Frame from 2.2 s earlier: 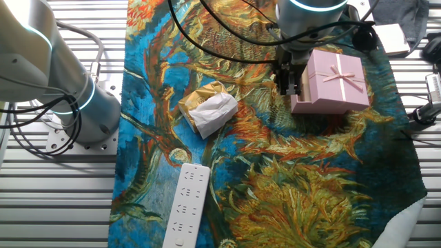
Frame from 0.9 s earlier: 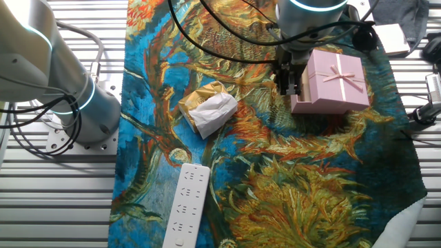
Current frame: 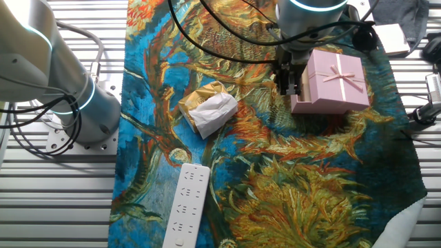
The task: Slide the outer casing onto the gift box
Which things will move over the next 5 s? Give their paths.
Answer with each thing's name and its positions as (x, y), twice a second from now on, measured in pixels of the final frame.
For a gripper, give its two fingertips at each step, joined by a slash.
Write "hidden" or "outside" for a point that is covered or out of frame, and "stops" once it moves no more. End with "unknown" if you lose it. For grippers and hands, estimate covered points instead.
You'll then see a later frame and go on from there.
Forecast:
gripper: (281, 90)/(281, 90) (281, 90)/(281, 90) (281, 90)/(281, 90) (281, 90)/(281, 90) (281, 90)/(281, 90) (280, 90)/(280, 90) (282, 90)/(282, 90) (309, 88)/(309, 88) (333, 90)/(333, 90) (348, 88)/(348, 88) (349, 88)/(349, 88)

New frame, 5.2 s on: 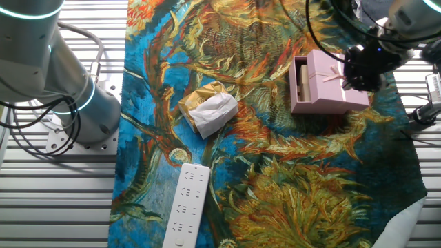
gripper: (346, 88)/(346, 88) (344, 87)/(344, 87) (346, 86)/(346, 86) (345, 87)/(345, 87) (345, 87)/(345, 87) (345, 87)/(345, 87) (345, 86)/(345, 86) (345, 87)/(345, 87) (363, 83)/(363, 83) (356, 80)/(356, 80) (358, 80)/(358, 80)

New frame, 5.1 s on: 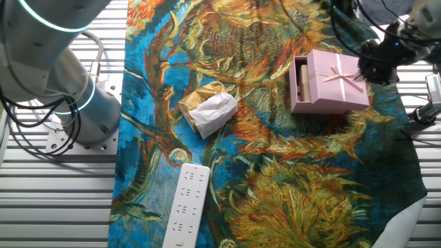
gripper: (357, 80)/(357, 80) (358, 80)/(358, 80) (359, 80)/(359, 80) (357, 81)/(357, 81) (356, 83)/(356, 83) (354, 88)/(354, 88) (355, 93)/(355, 93) (355, 97)/(355, 97) (355, 97)/(355, 97) (353, 93)/(353, 93) (352, 89)/(352, 89)

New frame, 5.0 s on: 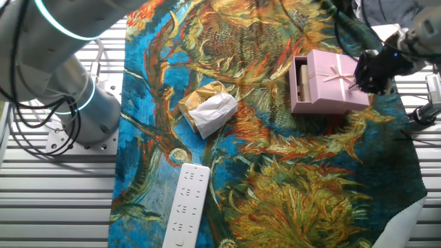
gripper: (352, 89)/(352, 89) (349, 81)/(349, 81) (346, 83)/(346, 83) (345, 85)/(345, 85) (341, 86)/(341, 86) (344, 90)/(344, 90) (338, 93)/(338, 93) (339, 93)/(339, 93) (338, 93)/(338, 93) (341, 94)/(341, 94) (345, 99)/(345, 99)

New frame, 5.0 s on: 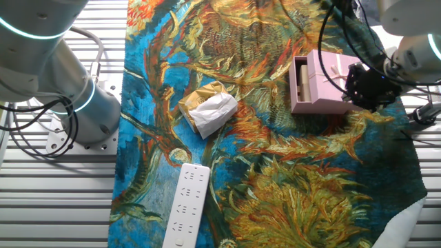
gripper: (345, 99)/(345, 99) (342, 102)/(342, 102) (341, 99)/(344, 105) (338, 98)/(341, 105) (334, 98)/(336, 105) (330, 97)/(333, 104) (329, 97)/(332, 104) (329, 97)/(331, 104) (334, 97)/(336, 104) (345, 98)/(348, 104) (344, 97)/(347, 104)

